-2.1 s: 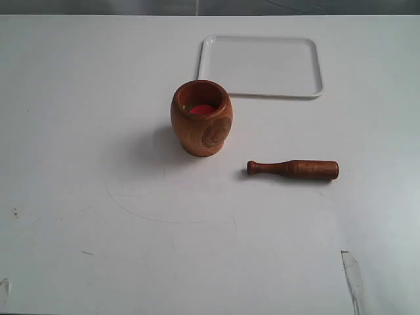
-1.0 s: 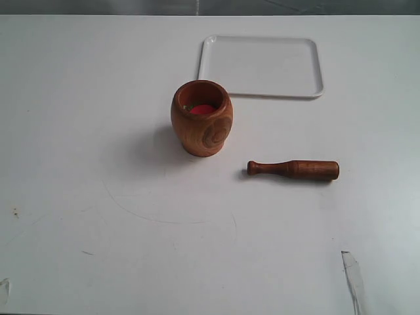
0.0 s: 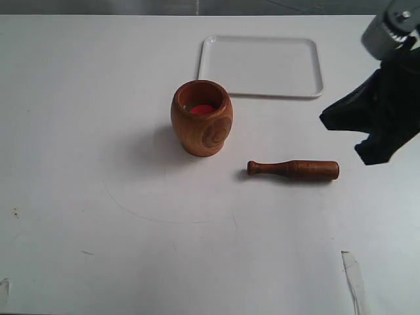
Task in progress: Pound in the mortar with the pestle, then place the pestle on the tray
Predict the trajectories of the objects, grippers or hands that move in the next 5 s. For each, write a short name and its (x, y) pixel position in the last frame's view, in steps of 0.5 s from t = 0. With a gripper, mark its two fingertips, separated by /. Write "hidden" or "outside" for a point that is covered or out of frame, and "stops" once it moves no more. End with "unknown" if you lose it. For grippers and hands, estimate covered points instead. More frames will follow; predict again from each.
wooden pestle: (294, 169) (294, 169) (294, 169) (291, 155) (276, 82) (226, 50) (177, 18) (185, 36) (191, 67) (192, 34) (192, 66)
robot's right gripper: (329, 116)/(329, 116) (268, 144)/(268, 144) (266, 176)/(267, 152) (262, 185)/(264, 159) (244, 86)/(250, 74) outside outside (174, 7)/(188, 0) (175, 53)/(186, 49) outside (176, 55)/(188, 49)

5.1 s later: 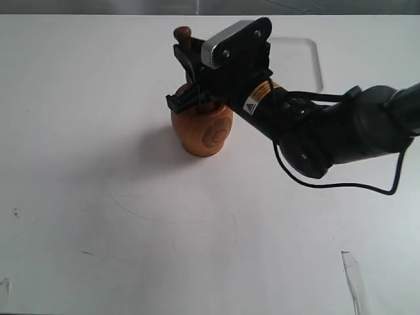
wooden pestle: (192, 72) (191, 66) (190, 60) (190, 72) (198, 63) (234, 28) (281, 42) (256, 57) (254, 70) (250, 75) (247, 79)
robot's right gripper: (176, 45)/(188, 38) (176, 3)/outside (173, 49)/(185, 44) (170, 11)/(183, 5) (172, 62)/(184, 56) outside (256, 30)/(265, 20) (232, 63)/(236, 54) (230, 68)/(237, 54) (239, 34)/(246, 25) outside

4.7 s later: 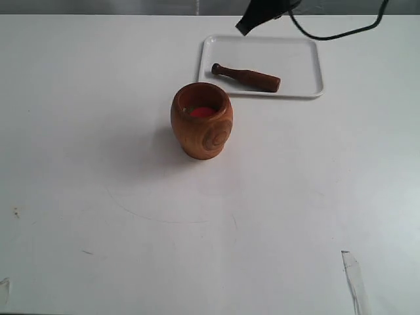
robot's right gripper: (260, 12)/(260, 11) outside (320, 53)/(320, 53) (345, 55)/(345, 55) outside outside outside outside stops

